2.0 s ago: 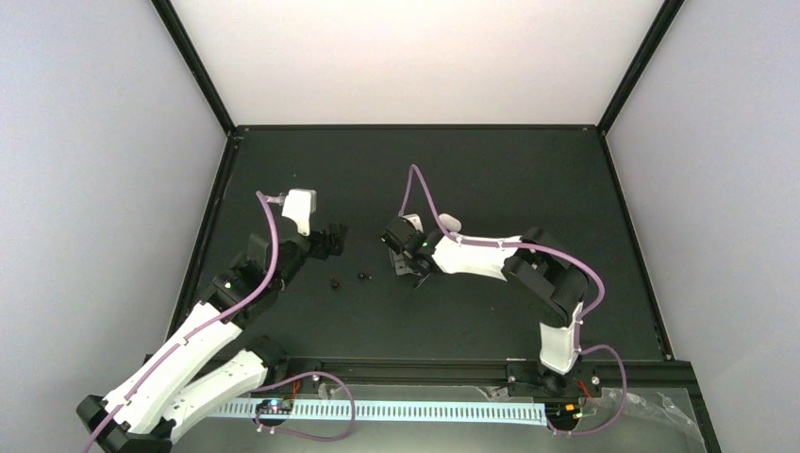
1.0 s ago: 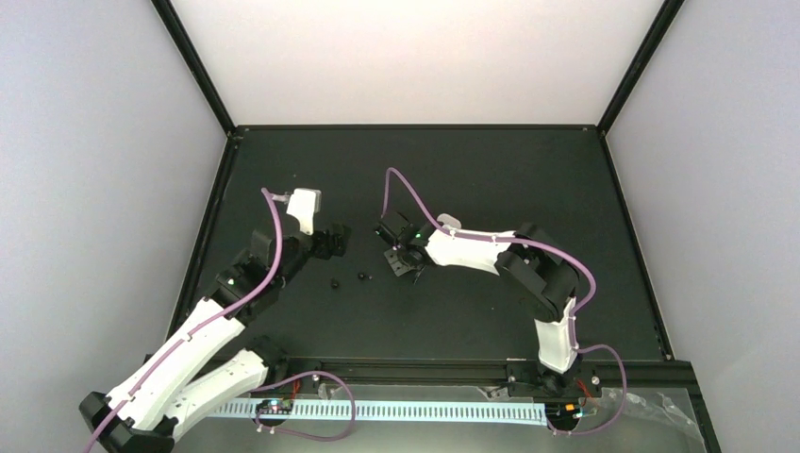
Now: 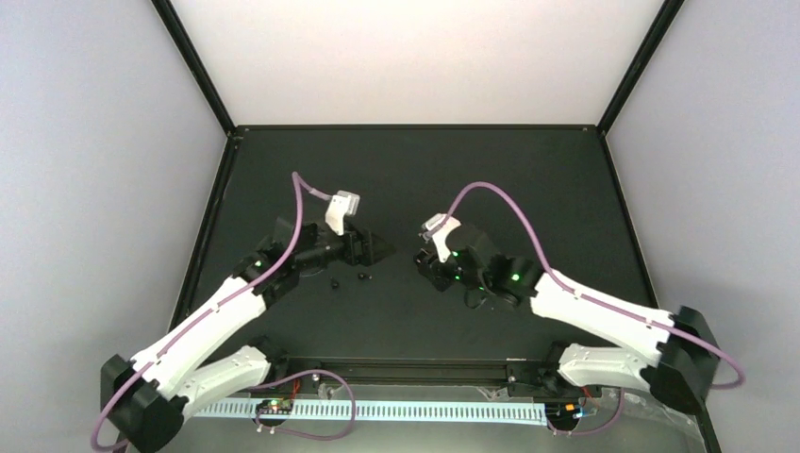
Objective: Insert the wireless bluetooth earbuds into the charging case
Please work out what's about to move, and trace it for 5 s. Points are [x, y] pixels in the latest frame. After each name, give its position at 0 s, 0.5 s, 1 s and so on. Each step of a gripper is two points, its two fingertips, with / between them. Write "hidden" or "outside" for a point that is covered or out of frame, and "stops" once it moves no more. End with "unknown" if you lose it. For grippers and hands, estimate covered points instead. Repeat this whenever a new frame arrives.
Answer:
black charging case: [422, 259] [423, 261] [424, 263] [425, 263] [421, 252] [393, 247] [381, 258] [386, 270] [384, 277] [377, 283] [381, 284]
left gripper: [395, 253]/[395, 248] [407, 259]/[407, 252] [418, 264]/[418, 256] [428, 268]/[428, 258] [424, 259]/[423, 249] [396, 258]/[398, 244] [382, 270]/[387, 255] [385, 283]/[390, 268] [384, 289]/[389, 275] [379, 294]/[383, 279] [383, 296]/[387, 280]
right gripper: [424, 269]/[418, 257] [424, 272]/[419, 258] [425, 274]/[421, 260] [425, 276]/[422, 261] [416, 270]/[427, 250] [404, 263]/[423, 235] [396, 267]/[413, 234] [392, 265]/[413, 230] [402, 251]/[426, 220] [385, 288]/[399, 250] [387, 294]/[390, 266]

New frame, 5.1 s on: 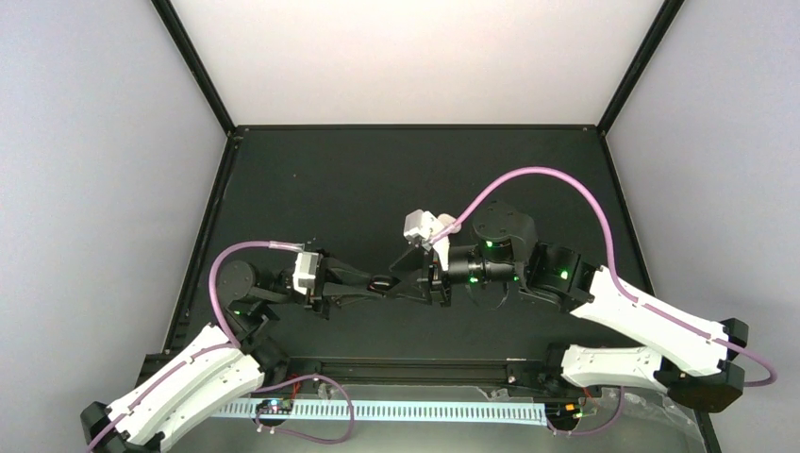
black charging case: [382, 284] [383, 281] [384, 277] [387, 276] [389, 274] [384, 272] [367, 275] [349, 278] [348, 281] stops
left gripper: [384, 297]/[389, 280] [384, 293]/[389, 277] [385, 290]/[390, 274] [387, 289]/[392, 272] [389, 287]/[394, 271] [383, 286]/[388, 271] [369, 290]/[371, 275] [354, 293]/[354, 278] [352, 295]/[352, 281] stops
right gripper: [389, 294]/[389, 269] [390, 291]/[390, 276] [391, 288]/[390, 272] [393, 287]/[395, 263] [396, 280]/[401, 252] [397, 271]/[404, 246] [393, 275]/[393, 257] [389, 279]/[383, 269] [383, 280]/[366, 272] [380, 283]/[360, 275] [393, 290]/[375, 281]

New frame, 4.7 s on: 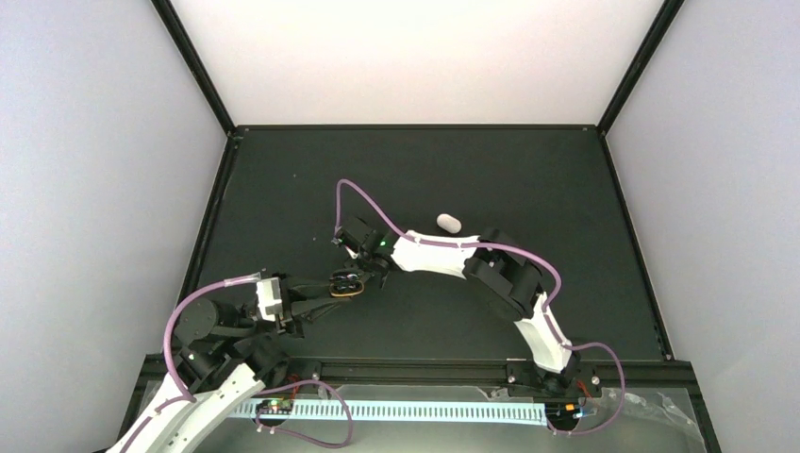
right gripper: [380, 285]/[361, 277] [403, 295]/[386, 285] [426, 301]/[408, 288] [432, 303]/[413, 291] [433, 301]/[416, 290] [436, 296]/[419, 287] [431, 291]/[416, 283] [424, 285]/[410, 277] stops

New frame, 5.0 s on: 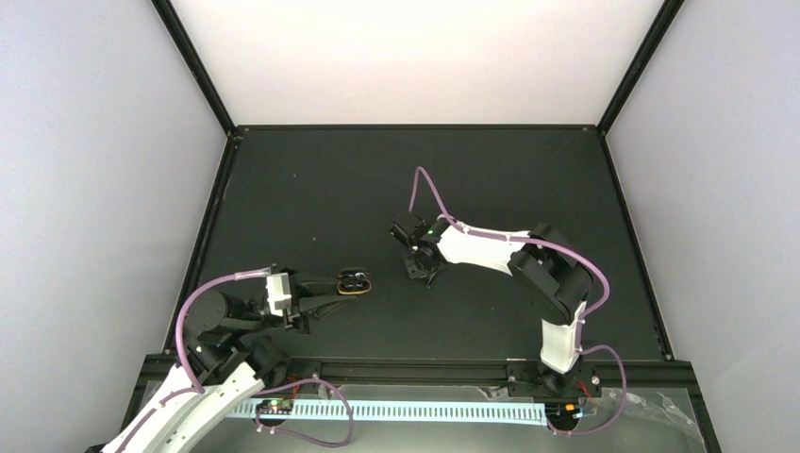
black charging case: [354, 282] [354, 281] [354, 280] [373, 247] [392, 217] [395, 213] [394, 214] stops
black earbud: hidden hidden hidden hidden [464, 196] [428, 212] [414, 215] [407, 214] [403, 214] stops
left gripper: [358, 297]/[359, 282] [358, 297]/[359, 281] [358, 297]/[359, 280] [377, 264]/[377, 249] [395, 234]/[394, 221] [399, 230]/[398, 217] [398, 231]/[397, 219] stops
right gripper: [428, 285]/[412, 277] [436, 286]/[417, 273] [444, 287]/[422, 269] [455, 240]/[446, 228] [461, 200]/[464, 193] [426, 219]/[429, 210] [413, 223]/[416, 212] [406, 221]/[409, 210] [403, 220]/[406, 209] stops

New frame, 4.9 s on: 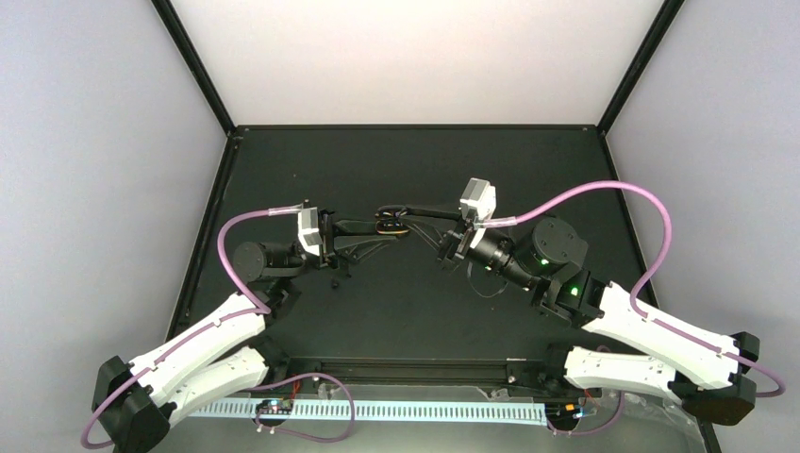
black charging case: [391, 220] [392, 220] [392, 219] [396, 215] [396, 215] [397, 214] [396, 213] [394, 213] [381, 236] [367, 265] [362, 270]
black earbud: [400, 215] [401, 215] [401, 215] [404, 214] [403, 213] [414, 245] [460, 330] [495, 379] [495, 379] [495, 379] hidden
left gripper: [398, 238]/[395, 224] [398, 237]/[396, 223] [399, 237]/[396, 223] [401, 234]/[399, 220] [401, 233]/[399, 220] [402, 233]/[399, 219] [401, 231]/[399, 218] [399, 229]/[396, 218] [386, 251]/[384, 238] [372, 279]/[372, 263] [367, 284]/[366, 268]
right gripper: [400, 219]/[402, 209] [401, 220]/[403, 210] [401, 222]/[404, 210] [404, 220]/[406, 210] [403, 220]/[406, 210] [402, 220]/[407, 209] [420, 218]/[436, 196] [442, 213]/[471, 183] [449, 232]/[470, 212] [454, 261]/[461, 248] [477, 315]/[474, 307]

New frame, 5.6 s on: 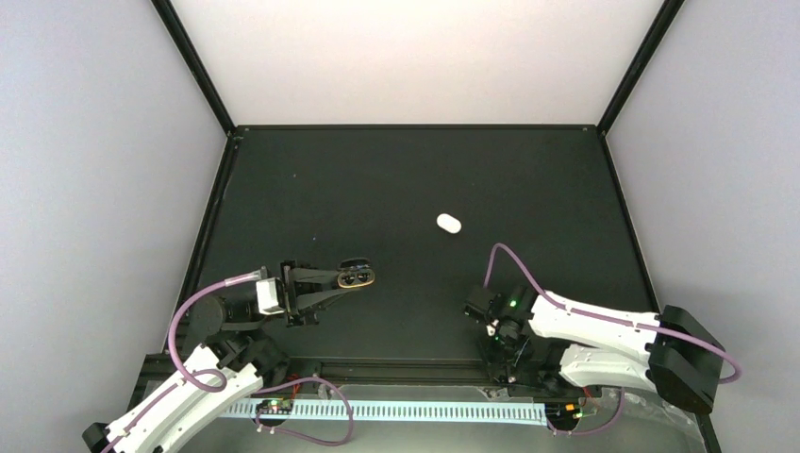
right gripper: [506, 382]/[492, 379] [504, 380]/[489, 377] [503, 379]/[486, 376] [502, 380]/[487, 377] [502, 382]/[487, 378] [501, 383]/[485, 379] [498, 386]/[482, 381] [489, 376]/[473, 372] [473, 356]/[458, 355] [474, 357]/[460, 357] [492, 379]/[479, 378]

